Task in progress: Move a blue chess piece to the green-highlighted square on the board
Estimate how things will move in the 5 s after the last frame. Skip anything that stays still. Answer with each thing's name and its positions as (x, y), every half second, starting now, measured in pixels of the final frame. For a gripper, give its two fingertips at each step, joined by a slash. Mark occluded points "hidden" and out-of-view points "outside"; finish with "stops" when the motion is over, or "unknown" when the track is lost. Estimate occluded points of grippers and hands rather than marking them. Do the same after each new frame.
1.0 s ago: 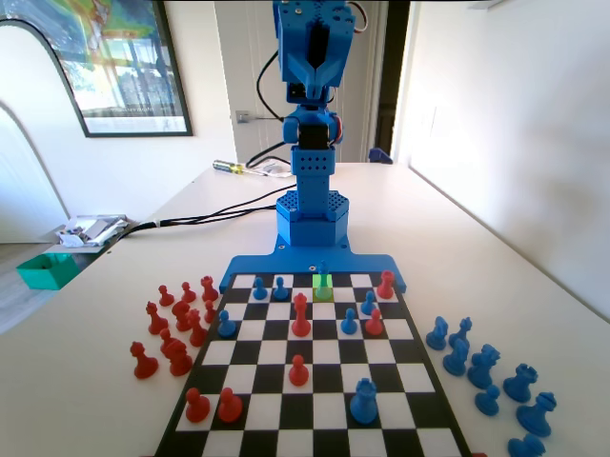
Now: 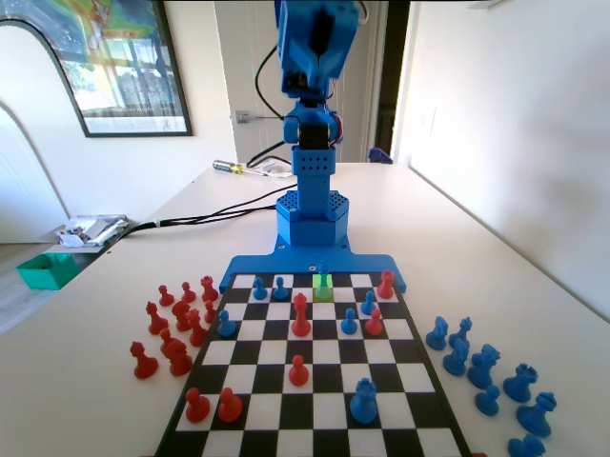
gripper: (311, 105)/(311, 105) (312, 119)/(312, 119) (319, 230)/(323, 228) (331, 247)/(337, 239) (327, 269)/(333, 259) (322, 285)/(328, 275) (322, 296)/(328, 286) (321, 304)/(326, 295) (322, 305)/(326, 298) (322, 303)/(324, 300) (322, 288)/(324, 285)

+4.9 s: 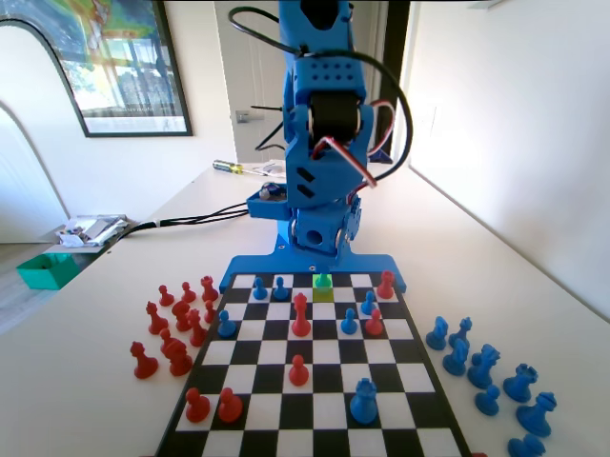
gripper: (323, 295)/(324, 292) (322, 283)/(324, 281) (322, 287)/(324, 284) (323, 294)/(330, 281) (324, 268)/(333, 253) (327, 184)/(327, 184) (312, 122)/(312, 122) (311, 129)/(311, 129) (309, 112)/(309, 112) stops

